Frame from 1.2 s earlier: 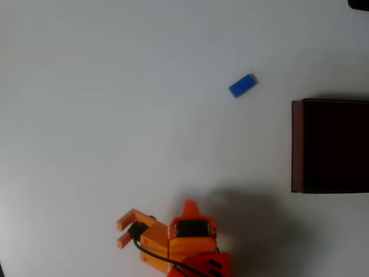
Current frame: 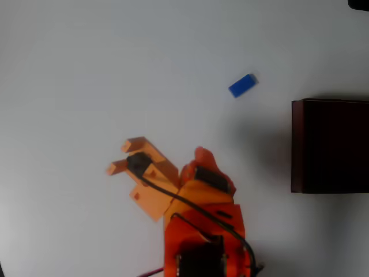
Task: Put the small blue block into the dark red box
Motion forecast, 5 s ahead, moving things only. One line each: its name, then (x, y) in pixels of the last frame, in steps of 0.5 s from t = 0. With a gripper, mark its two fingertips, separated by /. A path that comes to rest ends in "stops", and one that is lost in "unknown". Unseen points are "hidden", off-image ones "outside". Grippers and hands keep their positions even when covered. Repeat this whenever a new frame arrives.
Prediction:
gripper: (190, 164)/(199, 152) (221, 141)/(231, 130) (236, 140)/(252, 138) (214, 120)/(232, 125) (231, 115)/(249, 129) (221, 96)/(237, 114) (224, 87)/(239, 105) (224, 84)/(238, 102) (225, 84)/(239, 101) (230, 81)/(244, 98) (231, 83)/(236, 90)

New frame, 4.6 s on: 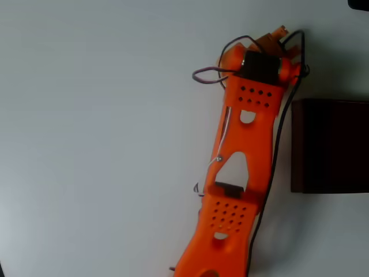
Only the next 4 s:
gripper: (233, 82)/(246, 98) (231, 84)/(235, 89) (267, 95)/(273, 99) (336, 132)/(342, 136) (319, 152)/(339, 159) (314, 147)/(334, 141) (206, 177)/(209, 170) (152, 210)/(152, 210) (150, 215)/(150, 215)

